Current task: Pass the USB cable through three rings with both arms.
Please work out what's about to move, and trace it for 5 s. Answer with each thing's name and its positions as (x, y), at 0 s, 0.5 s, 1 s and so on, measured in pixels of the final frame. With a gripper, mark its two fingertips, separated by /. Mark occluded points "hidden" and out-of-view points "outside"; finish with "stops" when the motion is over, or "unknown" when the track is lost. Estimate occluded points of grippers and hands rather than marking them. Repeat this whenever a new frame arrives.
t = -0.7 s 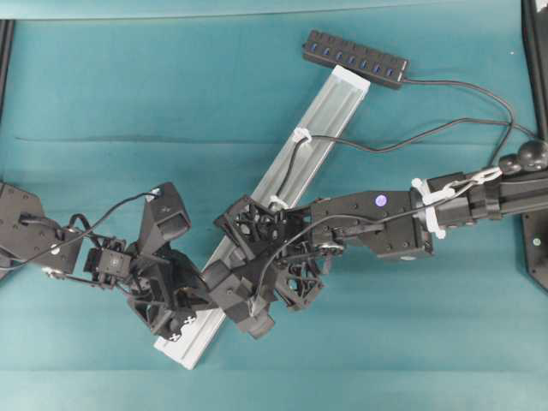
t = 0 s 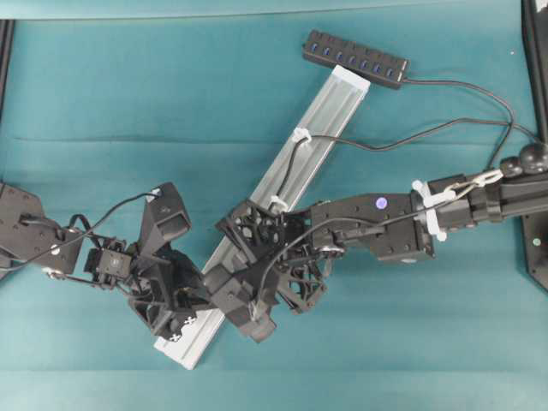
black USB cable: (401, 143) (395, 138) (390, 133) (383, 129) (372, 130) (370, 130) (370, 130) (370, 130) (370, 130) (374, 129) (375, 129)
robot's left gripper: (222, 295)/(224, 300) (219, 303)/(221, 308) (211, 315)/(213, 320) (195, 329)/(196, 333) (169, 330)/(170, 335) (168, 330)/(169, 335) (167, 330)/(168, 334) (169, 325)/(170, 330) (173, 322)/(174, 326) (172, 304)/(179, 347) (186, 290)/(187, 340)
robot's right gripper: (248, 280)/(236, 267) (258, 295)/(224, 253) (252, 269)/(222, 222) (275, 252)/(255, 201) (294, 217)/(278, 162) (309, 211)/(295, 156) (307, 210)/(293, 154) (292, 213)/(285, 155) (298, 221)/(290, 163) (297, 224)/(290, 166) (296, 227)/(294, 168)

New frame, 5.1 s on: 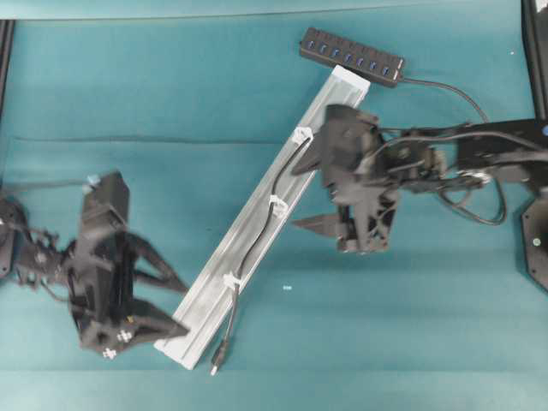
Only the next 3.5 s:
robot's left gripper: (189, 282)/(188, 333) (180, 214)/(173, 272) (129, 171)/(113, 241) (101, 158)/(86, 227) (96, 156)/(81, 226) (61, 147)/(42, 218) (69, 158)/(54, 225) (59, 143)/(45, 219)
robot's right gripper: (298, 225)/(296, 164) (339, 212)/(339, 147) (403, 199)/(403, 130) (453, 197)/(452, 132) (479, 184)/(474, 134) (490, 182)/(483, 130) (495, 187)/(489, 136) (496, 180)/(488, 132)

